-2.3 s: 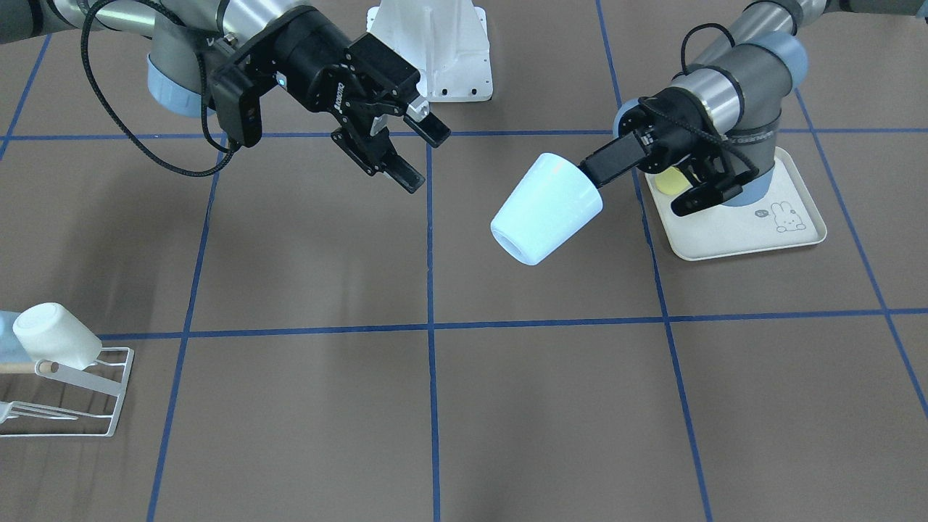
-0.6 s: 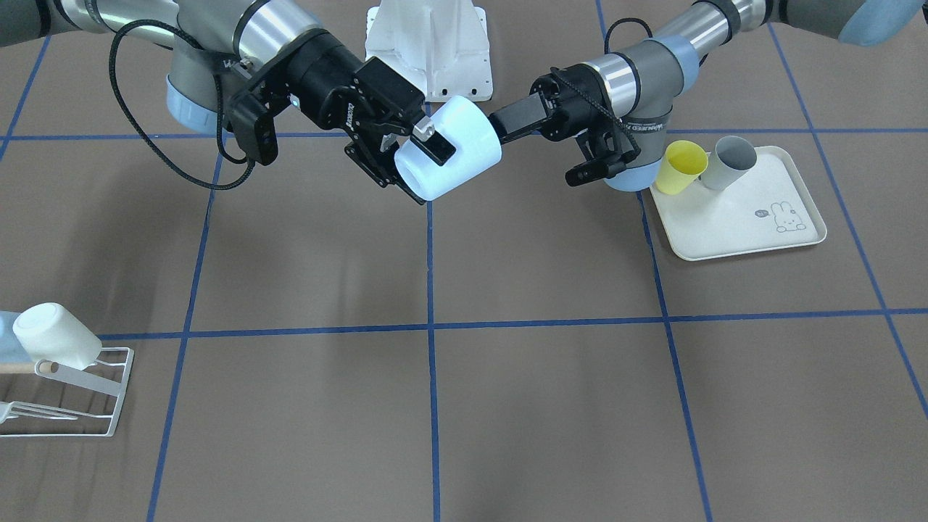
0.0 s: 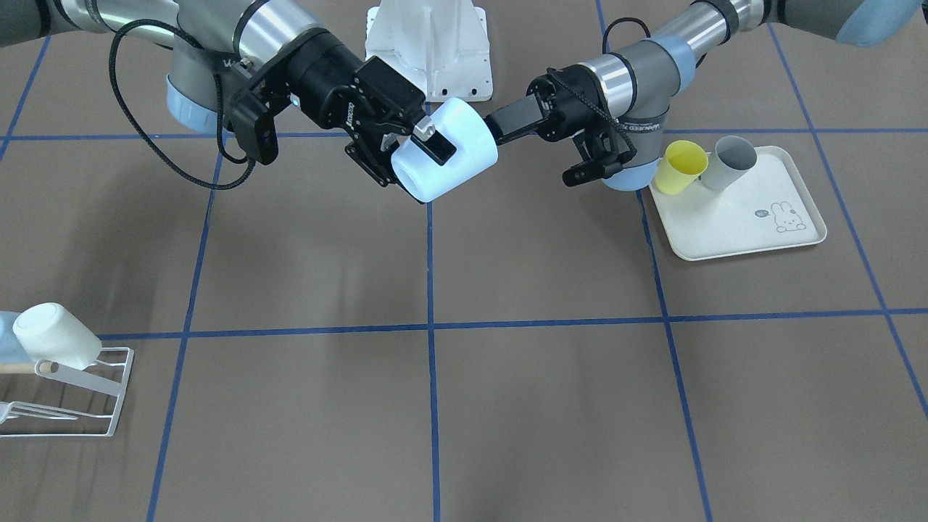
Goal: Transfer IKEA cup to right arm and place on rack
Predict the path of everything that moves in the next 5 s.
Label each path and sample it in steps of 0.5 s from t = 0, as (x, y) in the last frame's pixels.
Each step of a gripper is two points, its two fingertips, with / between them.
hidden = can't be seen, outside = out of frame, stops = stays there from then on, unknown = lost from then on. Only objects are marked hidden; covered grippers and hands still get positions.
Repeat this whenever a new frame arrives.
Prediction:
light blue cup: (445, 151) (445, 153) (443, 156) (305, 224) (168, 291) (55, 347) hidden hidden hidden hidden hidden
robot's left gripper: (445, 148)/(445, 147) (444, 147)/(444, 147) (445, 153)/(463, 139) (458, 159)/(485, 136) (481, 177)/(503, 148) (501, 192)/(518, 159) (550, 204)/(557, 167) (586, 206)/(589, 170) (593, 208)/(595, 173) stops
robot's right gripper: (448, 158)/(429, 196) (450, 168)/(434, 197) (450, 178)/(435, 202) (420, 195)/(406, 222) (246, 296)/(231, 314) (1, 390)/outside outside outside outside outside outside

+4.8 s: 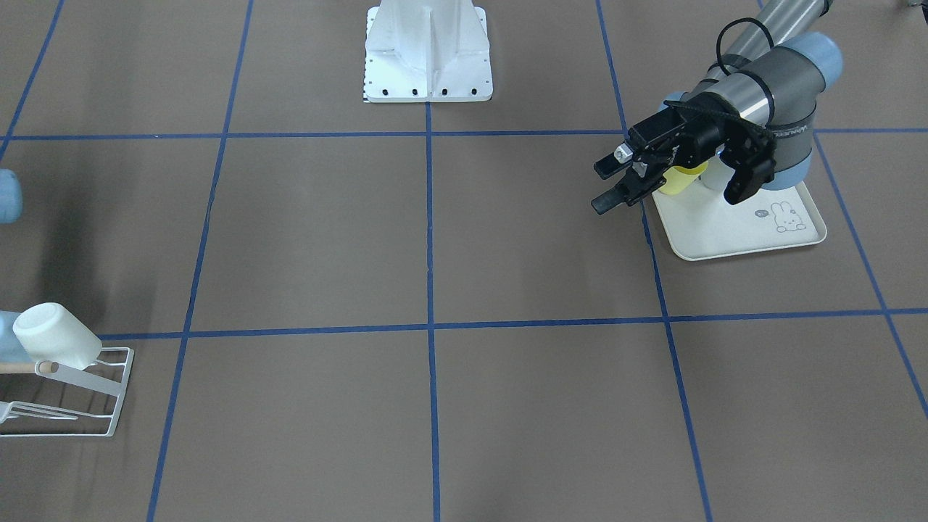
robot's left gripper: (594, 208)/(596, 174) (594, 208)/(596, 174) (634, 216)/(631, 181) (761, 218)/(745, 183) (823, 198)/(800, 166) (907, 206)/(864, 183) (895, 173)/(845, 162) (838, 156)/(793, 143) (799, 148)/(757, 137) (782, 152)/(742, 140) (773, 170)/(736, 161)
robot's right gripper: outside outside outside outside outside outside outside (59, 317)/(15, 336) (178, 261)/(139, 285) (201, 243)/(165, 269) (203, 242)/(167, 268)

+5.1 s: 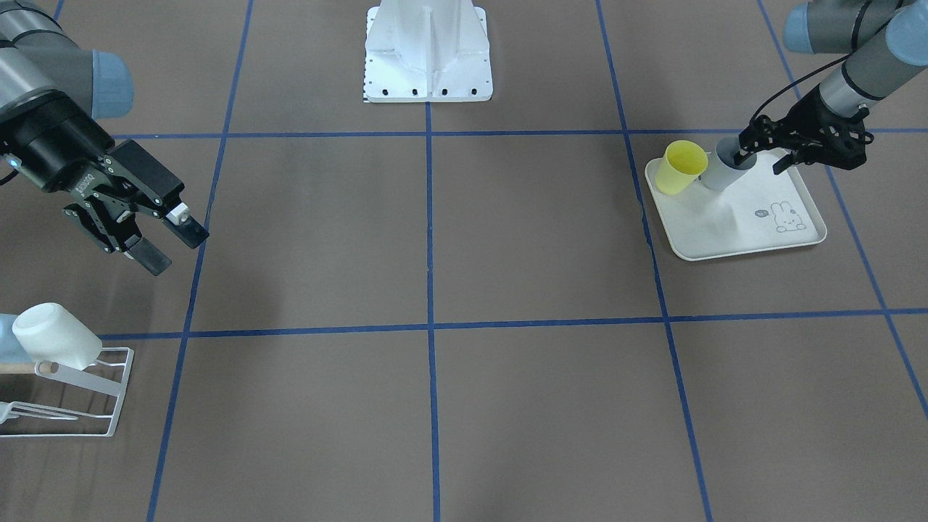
grey cup: (728, 162) (728, 162) (728, 162) (729, 160) (787, 186) (758, 222) (698, 258) (618, 234) (556, 215) (495, 196) (438, 177)
robot's left gripper: (772, 171)/(736, 162) (771, 170)/(736, 161) (761, 167)/(730, 158) (749, 161)/(748, 160) (812, 174)/(811, 174) (824, 222)/(823, 222) (712, 242)/(712, 243) (627, 219)/(627, 219) (556, 194)/(556, 194) (488, 182)/(489, 182) (439, 168)/(440, 168)
robot's right gripper: (203, 242)/(168, 268) (203, 241)/(168, 266) (202, 241)/(167, 266) (201, 243)/(166, 268) (202, 245)/(166, 269) (208, 244)/(173, 268) (256, 232)/(224, 258) (333, 193)/(312, 225) (362, 155)/(355, 195) (373, 137)/(370, 180) (378, 139)/(374, 181)

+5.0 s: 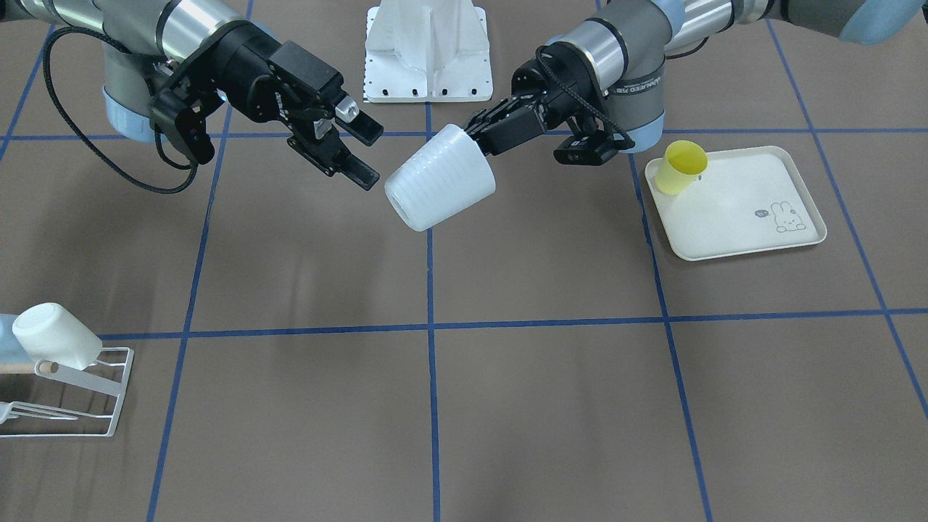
grey cup: (439, 178) (419, 167) (401, 156) (391, 151) (386, 148) (392, 153) (294, 226) (184, 306) (81, 381) hidden hidden
robot's left gripper: (441, 168)/(442, 169) (423, 158)/(423, 158) (404, 147)/(405, 147) (398, 143)/(399, 143) (392, 140)/(393, 140) (395, 142)/(411, 141) (406, 142)/(432, 130) (435, 167)/(447, 142) (505, 185)/(497, 158) (528, 174)/(515, 146) (533, 176)/(520, 150)
robot's right gripper: (377, 139)/(374, 181) (382, 143)/(377, 184) (383, 143)/(378, 183) (384, 142)/(379, 182) (387, 146)/(382, 184) (395, 159)/(390, 188) (368, 184)/(361, 215) (245, 286)/(237, 308) (95, 394)/(55, 400) outside outside

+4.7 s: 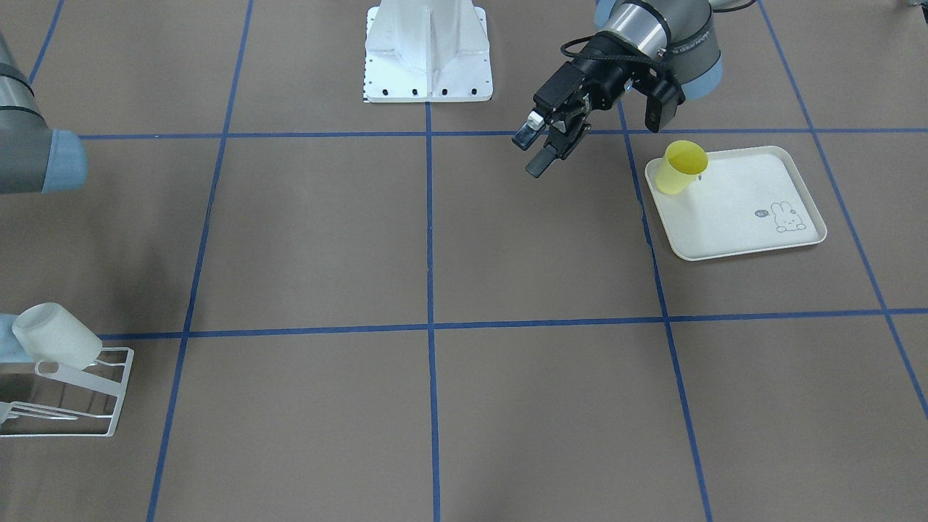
robot's left gripper: (530, 174)/(518, 148) (533, 176)/(520, 150) (531, 176)/(518, 151) (530, 178)/(517, 155) (529, 180)/(516, 157) (528, 180)/(515, 157) (526, 179)/(513, 155) (526, 178)/(513, 155) (533, 171)/(511, 146) (581, 162)/(547, 142) (657, 170)/(613, 159)
robot's right gripper: outside outside outside outside outside outside outside outside outside outside (90, 298)/(13, 316)

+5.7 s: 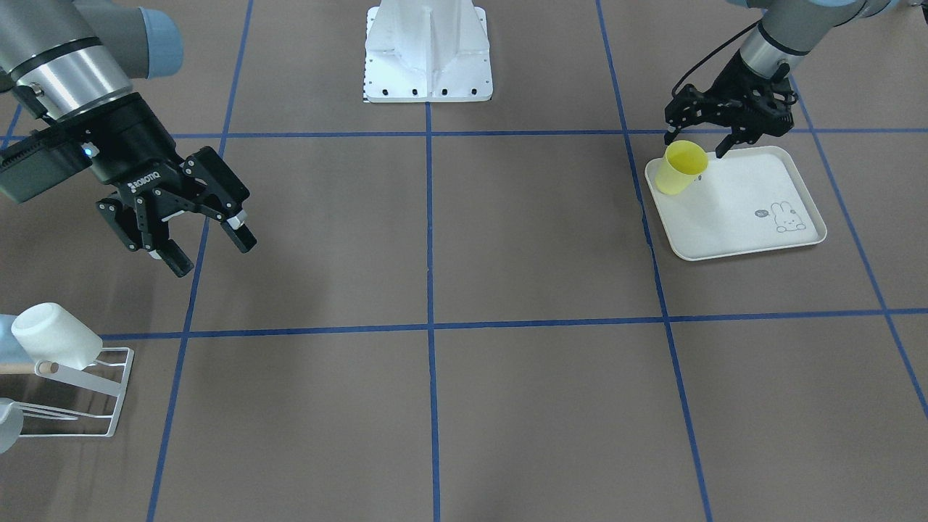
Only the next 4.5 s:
yellow cup: (680, 167) (680, 167) (680, 167) (679, 168) (680, 170) (712, 175) (728, 204) (703, 224) (661, 227) (615, 225)
robot's left gripper: (714, 155)/(667, 143) (725, 162)/(679, 151) (720, 169)/(681, 160) (711, 171)/(687, 166) (702, 171)/(697, 170) (734, 174)/(733, 174) (763, 199)/(762, 199) (724, 212)/(723, 212) (696, 225)/(695, 225) (621, 220)/(621, 220)
robot's right gripper: (247, 249)/(188, 271) (274, 239)/(218, 262) (277, 239)/(221, 261) (277, 240)/(221, 262) (277, 240)/(221, 262) (278, 237)/(222, 260) (282, 233)/(227, 256) (307, 214)/(263, 240) (376, 179)/(341, 211) (404, 148)/(380, 190)

